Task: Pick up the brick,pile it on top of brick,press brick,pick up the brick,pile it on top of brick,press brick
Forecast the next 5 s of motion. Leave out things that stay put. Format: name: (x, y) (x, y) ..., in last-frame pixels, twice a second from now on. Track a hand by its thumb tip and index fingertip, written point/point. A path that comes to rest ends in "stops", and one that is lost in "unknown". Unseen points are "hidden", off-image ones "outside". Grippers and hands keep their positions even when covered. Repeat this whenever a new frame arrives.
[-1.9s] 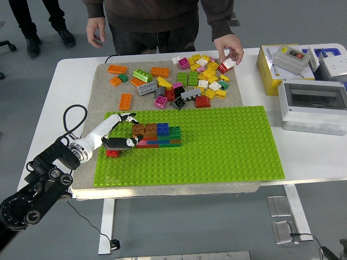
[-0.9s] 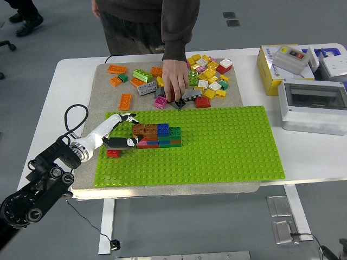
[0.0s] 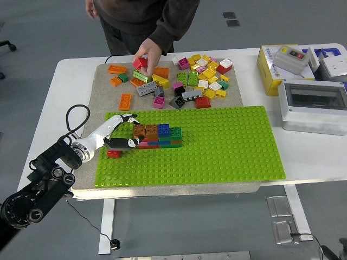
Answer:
red square brick: (140, 63) hidden hidden (115, 132) stops
left robot hand: (144, 137)/(140, 124) (144, 138)/(141, 125) (144, 138)/(142, 124) (144, 140)/(143, 123) (145, 142)/(142, 121) (141, 139)/(138, 117) (137, 139)/(134, 116) (147, 144)/(145, 123) (147, 145)/(144, 126) stops
human hand on the right: (134, 61)/(143, 71) (103, 110)/(93, 114) (79, 76)/(69, 82) (65, 55)/(55, 63) outside outside outside outside outside outside outside
human hand on the left: (97, 16)/(93, 19) (99, 4)/(97, 5) outside outside outside outside outside outside outside outside outside

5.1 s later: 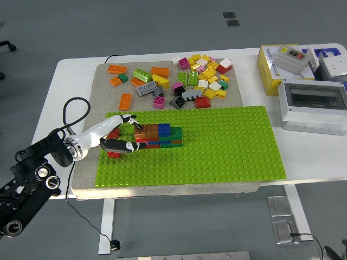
left robot hand: (146, 145)/(143, 128) (147, 145)/(143, 129) (147, 145)/(143, 129) (147, 137)/(143, 122) (121, 128)/(117, 112) (104, 129)/(103, 112) (101, 134)/(102, 119) (102, 133)/(105, 117) (115, 135)/(120, 121) (111, 135)/(116, 119) (115, 139)/(115, 118)
right robot hand: (325, 248)/(343, 241) (325, 248)/(343, 242) (324, 249)/(343, 242) (325, 249)/(343, 243) (325, 252)/(343, 246) (325, 252)/(342, 247) (324, 251)/(342, 246) (325, 250)/(341, 246) (321, 250)/(338, 246) (316, 249)/(334, 246) (316, 248)/(334, 245)

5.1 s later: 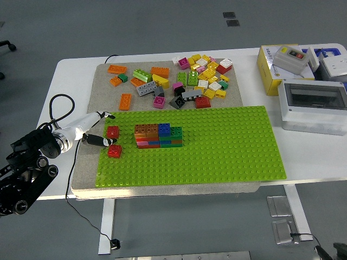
red square brick: (113, 132) (113, 132) (113, 132) (113, 132) (113, 132) (113, 132) (113, 132) (112, 131) (105, 123) (116, 111) (147, 116)
left robot hand: (116, 140)/(115, 118) (116, 140)/(114, 118) (115, 139)/(112, 119) (115, 139)/(112, 120) (115, 140)/(112, 121) (115, 140)/(112, 124) (115, 138)/(113, 126) (114, 137)/(113, 124) (107, 128)/(105, 116) (118, 116)/(117, 104) (148, 122)/(149, 109)
right robot hand: (317, 248)/(335, 245) (318, 245)/(335, 244) (318, 245)/(335, 244) (319, 245)/(336, 243) (319, 245)/(336, 244) (319, 245)/(336, 244) (319, 245)/(336, 244) (319, 245)/(336, 244) (323, 244)/(339, 243) (327, 244)/(342, 244) (327, 244)/(342, 243)
human hand on the left: outside outside outside outside outside outside outside outside outside (46, 45)/(46, 53) (74, 50)/(72, 55)

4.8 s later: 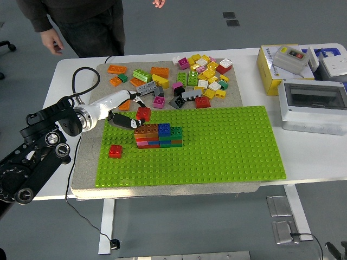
red square brick: (143, 114) (153, 119) (151, 122) (151, 121) (153, 122) (155, 123) (159, 122) (155, 124) (153, 125) stops
left robot hand: (144, 120)/(144, 107) (155, 125)/(155, 112) (152, 128)/(152, 114) (153, 127)/(151, 114) (156, 128)/(152, 115) (158, 129)/(154, 116) (161, 128)/(158, 114) (157, 130)/(155, 116) (154, 131)/(153, 117) stops
human hand on the right: (153, 3)/(157, 6) (177, 34)/(181, 35) (197, 50)/(202, 51) (202, 50)/(208, 50) (199, 50)/(204, 51) stops
human hand on the left: (62, 48)/(61, 54) (93, 54)/(89, 57) (112, 37)/(113, 42) (117, 41)/(116, 45) stops

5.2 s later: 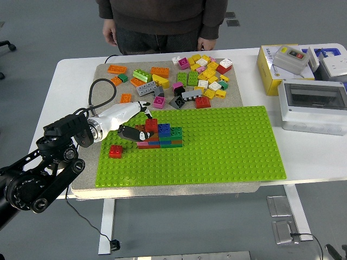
left robot hand: (153, 133)/(151, 119) (153, 133)/(151, 119) (153, 133)/(154, 118) (153, 134)/(154, 118) (155, 135)/(155, 118) (152, 128)/(150, 105) (154, 132)/(149, 115) (155, 137)/(150, 121) (156, 139)/(151, 123) stops
human hand on the left: (116, 42)/(115, 46) (116, 42)/(115, 46) (116, 42)/(115, 46) (116, 42)/(115, 46) (116, 42)/(115, 46) (116, 42)/(115, 46) (116, 24)/(114, 29) outside outside outside outside

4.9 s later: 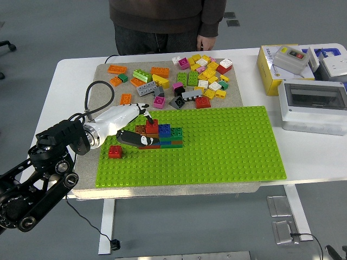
left robot hand: (158, 140)/(152, 123) (158, 141)/(152, 124) (158, 138)/(152, 122) (154, 120)/(148, 106) (139, 110)/(134, 94) (113, 119)/(111, 101) (94, 131)/(94, 110) (92, 143)/(93, 121) (101, 151)/(103, 129) (108, 154)/(111, 131) (110, 156)/(112, 134)
human hand on the right: (198, 49)/(203, 51) (197, 49)/(201, 51) (186, 48)/(190, 49) (107, 49)/(105, 50) outside outside outside outside outside outside outside

